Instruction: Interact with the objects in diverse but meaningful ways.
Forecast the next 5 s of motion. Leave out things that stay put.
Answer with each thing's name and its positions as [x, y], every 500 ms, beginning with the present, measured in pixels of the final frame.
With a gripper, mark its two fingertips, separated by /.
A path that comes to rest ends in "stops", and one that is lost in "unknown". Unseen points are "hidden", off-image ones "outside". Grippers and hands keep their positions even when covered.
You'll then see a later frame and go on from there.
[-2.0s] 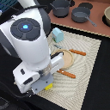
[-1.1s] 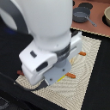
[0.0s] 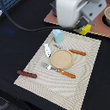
yellow butter box: [82, 28] [86, 19] [86, 18] [85, 23] [84, 26] [83, 27] [80, 32] [76, 37] [76, 40] stops
robot gripper: [79, 32]/[84, 26] [86, 22]/[88, 16] [85, 21]/[87, 15] [84, 26]/[86, 20] [84, 28]/[86, 23] [83, 30]/[85, 25] [80, 35]/[82, 30] [76, 40]/[78, 35] [77, 42]/[81, 32] [84, 32]/[87, 20] [79, 24]/[82, 12]

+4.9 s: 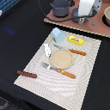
light blue milk carton: [58, 35] [58, 35] [58, 35] [58, 35] [58, 35] [58, 35] [57, 34] [57, 31] [57, 26] [53, 24] [46, 31]
robot gripper: [81, 24]/[84, 12] [73, 24]/[75, 13] [67, 26]/[68, 15] [67, 29]/[63, 18] [65, 32]/[60, 21] [62, 36]/[57, 25] [59, 37]/[54, 27] [59, 34]/[55, 26] [59, 28]/[54, 21] [56, 26]/[51, 19] [49, 33]/[43, 25]

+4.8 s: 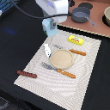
light blue milk carton: [50, 27] [40, 36] [39, 44] [34, 56] hidden hidden [24, 64] [23, 63] stops
brown toy sausage: [27, 74] [27, 74] [27, 74] [27, 74] [27, 74] [27, 75] [26, 76] [26, 76] [27, 75] stops
robot gripper: [53, 29]/[47, 21] [42, 39]/[37, 30] [41, 48]/[36, 39] [35, 60]/[32, 50] [30, 66]/[27, 57] [27, 69]/[24, 58] [26, 69]/[22, 56] [32, 63]/[29, 48] [31, 61]/[34, 46] [34, 57]/[41, 45] [38, 53]/[50, 43]

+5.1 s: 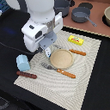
white and blue toy fish: [48, 51] [48, 51] [48, 51] [48, 51] [48, 51] [49, 50] [49, 50] [48, 39] [46, 28] [50, 22] [53, 23]
robot gripper: [38, 52]/[51, 43] [40, 51]/[56, 46] [40, 52]/[56, 48] [41, 52]/[57, 48] [42, 52]/[57, 48] [46, 51]/[52, 49] [47, 51]/[52, 49] [45, 41]/[51, 39] [42, 31]/[50, 29] [46, 26]/[54, 23] [49, 27]/[57, 24]

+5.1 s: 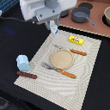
white and blue toy fish: [53, 25] [62, 35] [65, 45] [63, 53] [61, 57] [61, 58] stops
robot gripper: [49, 29]/[57, 26] [58, 38]/[66, 35] [61, 46]/[68, 44] [60, 54]/[67, 52] [58, 58]/[64, 56] [56, 59]/[65, 56] [55, 55]/[69, 50] [54, 51]/[67, 41] [50, 51]/[60, 38] [44, 53]/[50, 37] [32, 66]/[39, 49]

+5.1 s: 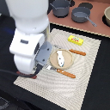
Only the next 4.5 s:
brown toy sausage: [27, 75] hidden hidden hidden hidden hidden hidden hidden [46, 78] hidden
robot gripper: [29, 69]/[37, 52] [21, 80]/[30, 63] [23, 82]/[31, 66] [25, 82]/[32, 67] [25, 81]/[30, 69] [25, 79]/[28, 72] [28, 77]/[28, 73] [36, 78]/[36, 74] [48, 80]/[47, 75] [53, 89]/[53, 85]

